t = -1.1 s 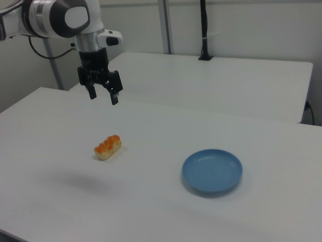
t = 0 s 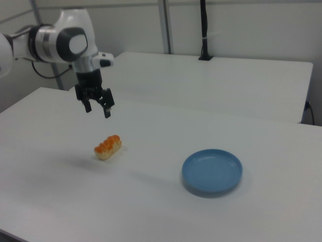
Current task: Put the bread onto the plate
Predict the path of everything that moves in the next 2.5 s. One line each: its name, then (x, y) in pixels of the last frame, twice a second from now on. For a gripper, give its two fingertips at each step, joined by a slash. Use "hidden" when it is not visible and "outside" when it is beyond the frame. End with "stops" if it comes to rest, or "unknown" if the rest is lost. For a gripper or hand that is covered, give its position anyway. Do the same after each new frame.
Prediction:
golden bread roll: (108, 147) (112, 142) (115, 137) (132, 134) (176, 142) (196, 155)
gripper: (108, 116)/(90, 112) (113, 139)/(97, 134) (115, 149)/(104, 147) (135, 130)/(127, 127) (198, 145)/(187, 141) (213, 162)/(199, 156)

